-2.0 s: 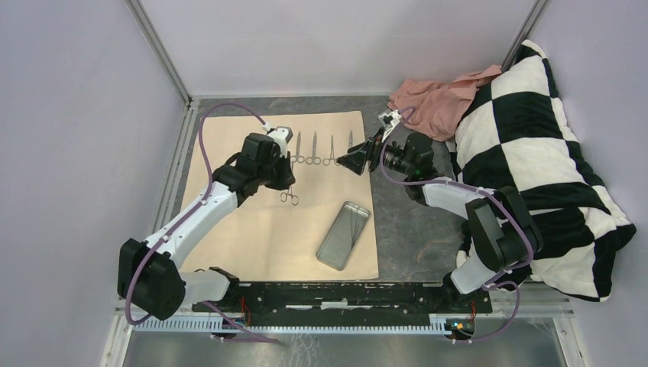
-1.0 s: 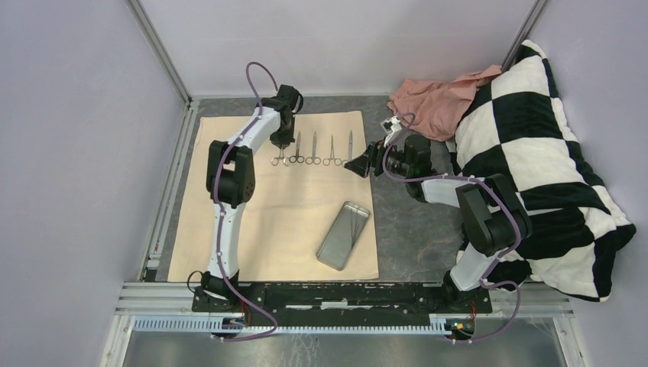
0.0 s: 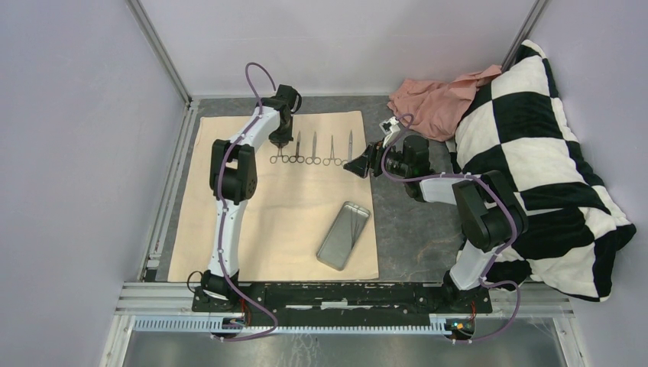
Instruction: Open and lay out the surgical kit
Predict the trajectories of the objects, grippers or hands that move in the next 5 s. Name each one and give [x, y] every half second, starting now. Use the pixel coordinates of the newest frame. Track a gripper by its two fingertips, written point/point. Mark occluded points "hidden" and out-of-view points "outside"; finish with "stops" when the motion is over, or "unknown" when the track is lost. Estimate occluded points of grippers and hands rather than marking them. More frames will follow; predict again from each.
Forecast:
robot's left gripper: [280, 146]/[281, 146] [280, 146]/[281, 146] [276, 145]/[283, 146] [277, 145]/[280, 146] [279, 145]/[280, 146] [276, 150]/[284, 150] [289, 133]/[309, 135] [339, 211]/[355, 214] [352, 219]/[365, 221] stops
robot's right gripper: [345, 166]/[356, 161] [345, 166]/[355, 161] [344, 166]/[355, 161] [344, 166]/[354, 161] [344, 166]/[354, 161] [345, 166]/[356, 161] [351, 169]/[366, 163] [359, 166]/[376, 160] stops

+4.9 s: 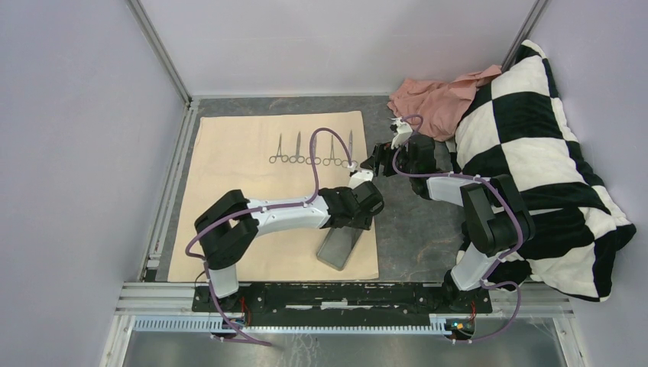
steel tweezers: [353, 227] [353, 227] [352, 227] [346, 225] [313, 187] [270, 146] stops
robot's left gripper: [350, 217]/[367, 221] [350, 218]/[362, 220] [354, 222]/[355, 223] [351, 220]/[351, 220] [313, 177]/[313, 177] [267, 135]/[267, 135] [266, 136]/[266, 136] [267, 138]/[267, 138] [261, 140]/[270, 140] [270, 103]/[288, 101] [289, 107]/[305, 104]
robot's right gripper: [362, 164]/[378, 160] [362, 165]/[377, 160] [361, 165]/[377, 160] [362, 165]/[377, 160] [361, 164]/[377, 159] [361, 163]/[377, 158] [360, 164]/[375, 160] [360, 164]/[375, 160] [360, 164]/[375, 160] [346, 181]/[364, 173] [333, 209]/[350, 207]

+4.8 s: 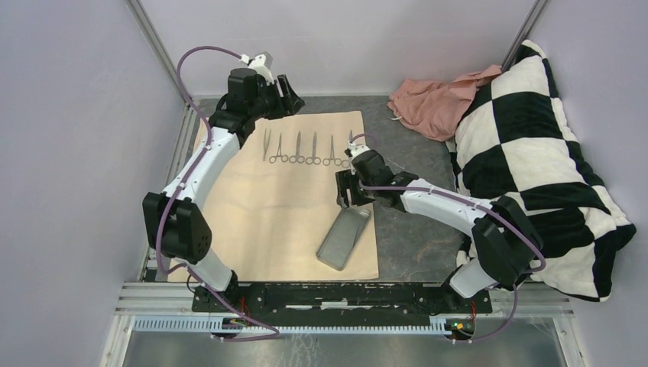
slim steel scalpel handle: [358, 231] [358, 231] [358, 231] [356, 231] [351, 228] [337, 216] [329, 214] [326, 216] [325, 213] [306, 179] [259, 138]
robot's left gripper: [287, 105]/[303, 102] [292, 108]/[307, 105] [293, 109]/[307, 106] [291, 109]/[306, 106] [292, 109]/[307, 106] [300, 176]/[308, 179] [319, 207]/[321, 215] [326, 211]/[327, 214] [327, 210]/[327, 210] [308, 177]/[308, 177] [260, 130]/[260, 130]
robot's right gripper: [338, 201]/[358, 195] [350, 216]/[358, 217] [356, 224]/[364, 226] [356, 224]/[356, 224] [357, 218]/[357, 218] [335, 196]/[335, 196] [327, 194]/[327, 194] [327, 195]/[327, 195] [326, 195]/[327, 192] [339, 147]/[358, 137] [352, 150]/[373, 139]

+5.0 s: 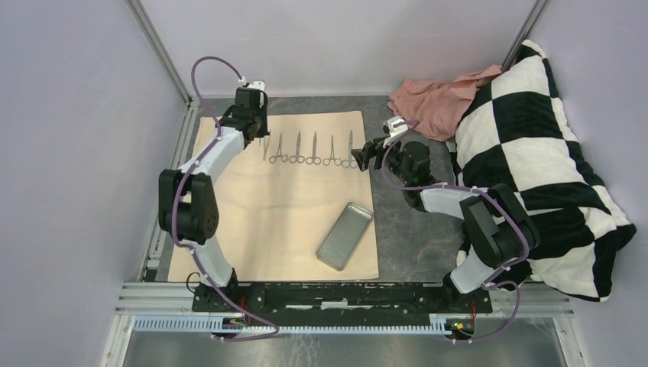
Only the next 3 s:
robot's left gripper: [261, 129]/[261, 129] [259, 143]/[259, 143] [260, 145]/[260, 145] [258, 145]/[258, 145] [254, 145]/[259, 145] [252, 129]/[261, 129] [279, 113]/[294, 117]
robot's right gripper: [352, 150]/[373, 139] [350, 151]/[370, 138] [350, 151]/[369, 138] [349, 152]/[369, 138] [349, 152]/[369, 138] [352, 154]/[373, 140] [388, 160]/[417, 151]

